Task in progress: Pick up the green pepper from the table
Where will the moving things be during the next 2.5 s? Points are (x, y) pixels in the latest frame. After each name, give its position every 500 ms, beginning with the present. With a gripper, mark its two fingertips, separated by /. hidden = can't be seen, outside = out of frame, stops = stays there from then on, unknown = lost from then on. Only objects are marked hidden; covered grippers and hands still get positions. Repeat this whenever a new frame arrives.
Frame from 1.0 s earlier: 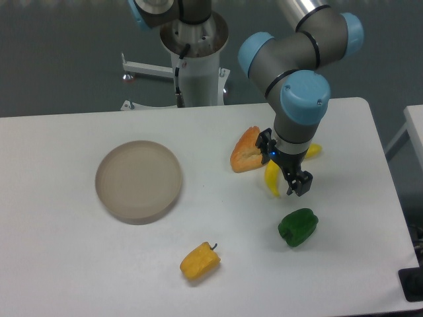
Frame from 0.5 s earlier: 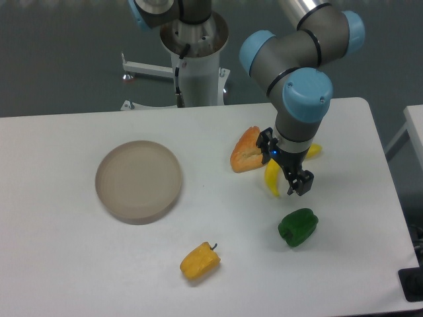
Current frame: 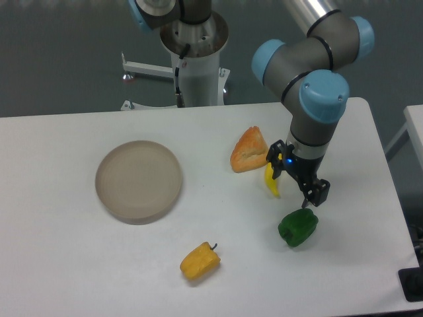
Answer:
green bell pepper: (298, 227) (298, 227) (298, 227) (290, 209) (280, 185) (270, 162)
black two-finger gripper: (275, 178)/(304, 207) (288, 204)/(317, 232) (286, 210)/(313, 239) (279, 194)/(304, 221) (270, 171)/(293, 197) (261, 148)/(282, 172)

